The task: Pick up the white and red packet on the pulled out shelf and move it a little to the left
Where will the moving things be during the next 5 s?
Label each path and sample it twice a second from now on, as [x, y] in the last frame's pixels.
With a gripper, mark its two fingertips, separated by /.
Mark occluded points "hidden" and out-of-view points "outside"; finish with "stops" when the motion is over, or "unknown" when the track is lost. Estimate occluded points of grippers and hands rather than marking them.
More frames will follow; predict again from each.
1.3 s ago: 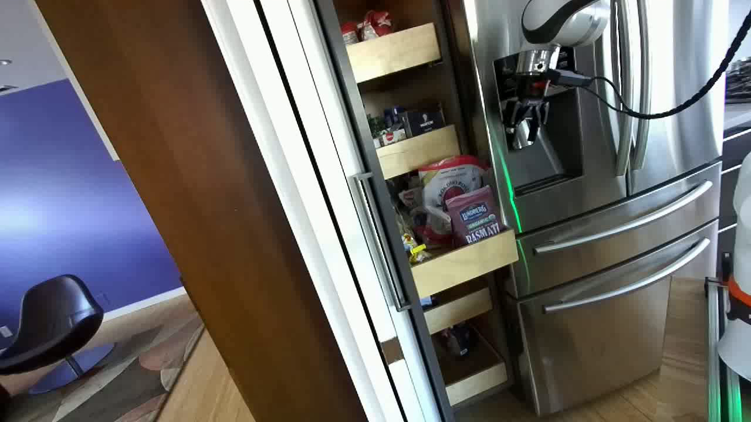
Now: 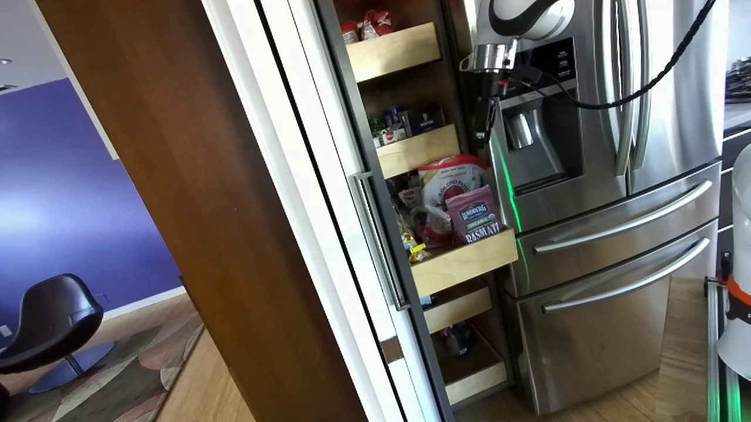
white and red rice packet: [455, 197] [455, 197] [455, 197] [455, 197] [455, 197] [455, 197] [455, 197] [456, 198] [453, 196] [440, 198] [428, 200]
gripper: [486, 144]/[481, 149] [468, 141]/[475, 148] [456, 140]/[468, 149] [452, 134]/[464, 146] [438, 142]/[451, 158] [429, 154]/[441, 170] [431, 170]/[437, 178] [435, 175]/[435, 175] [432, 171]/[432, 171] [416, 165]/[416, 166] [404, 172]/[405, 173]

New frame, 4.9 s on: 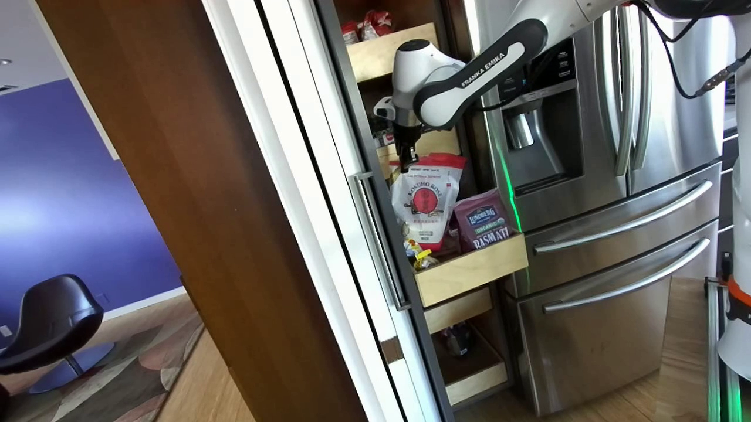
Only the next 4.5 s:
white and red rice packet: [427, 199] [433, 207] [434, 209] [435, 211] [437, 213] [431, 214] [426, 215] stops
gripper: [404, 171]/[405, 171] [412, 178]/[412, 179] [417, 182]/[418, 183] [421, 188]/[422, 188] [419, 191]/[420, 191] [408, 200]/[409, 200] [405, 208]/[409, 209] [408, 177]/[424, 184] [439, 136]/[455, 144] [478, 129]/[484, 138]

